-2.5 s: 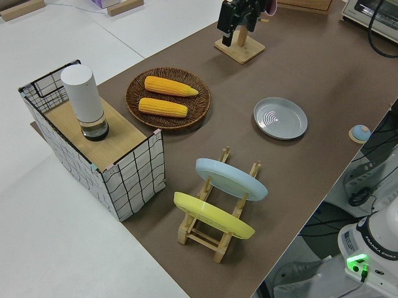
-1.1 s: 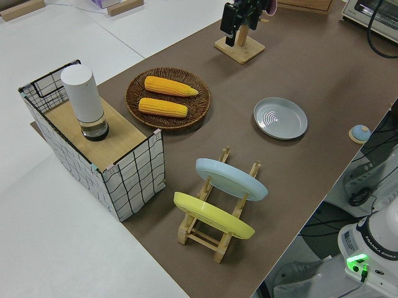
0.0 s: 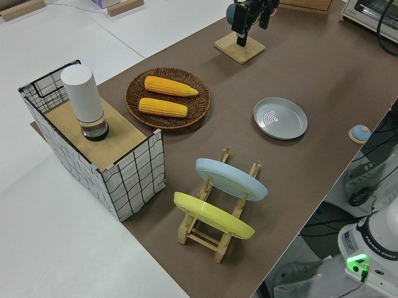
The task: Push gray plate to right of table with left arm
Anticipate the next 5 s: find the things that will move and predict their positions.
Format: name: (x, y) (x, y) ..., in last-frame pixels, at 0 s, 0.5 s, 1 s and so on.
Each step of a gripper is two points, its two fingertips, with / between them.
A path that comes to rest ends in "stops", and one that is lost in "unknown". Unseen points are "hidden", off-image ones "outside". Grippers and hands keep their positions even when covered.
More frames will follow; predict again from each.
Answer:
gray plate: (280, 118) (280, 118) (280, 118) (280, 118) (280, 118) (280, 118) (281, 118) (282, 117) (282, 116) (287, 111) (291, 106)
black robot gripper: (241, 45)/(263, 28) (257, 65)/(278, 47) (267, 84)/(288, 66) (269, 103)/(289, 84) (270, 122)/(290, 102) (268, 134)/(288, 114) (266, 137)/(283, 120) (268, 135)/(279, 124) (270, 132)/(274, 129) (275, 127)/(278, 123) (280, 122)/(283, 118)

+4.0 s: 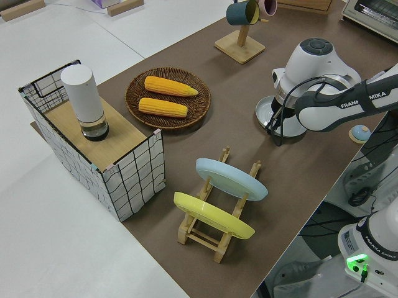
gray plate: (282, 116) (287, 111) (291, 106) (296, 100) (311, 90) (323, 81) (331, 72) (337, 67) stops
black robot gripper: (270, 132)/(274, 129) (275, 127)/(278, 123) (280, 122)/(283, 118) (286, 117)/(289, 113) (303, 105)/(306, 102) (317, 95)/(320, 92) (326, 87)/(329, 84) (332, 81)/(336, 77) (332, 80)/(340, 71) (331, 80)/(343, 66) (322, 76)/(335, 61)

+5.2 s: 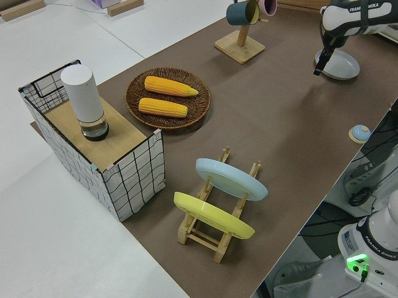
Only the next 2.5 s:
black robot gripper: (317, 74)/(330, 58) (298, 71)/(311, 55) (279, 67)/(292, 53) (259, 63)/(277, 47) (240, 57)/(261, 42) (229, 55)/(253, 39)

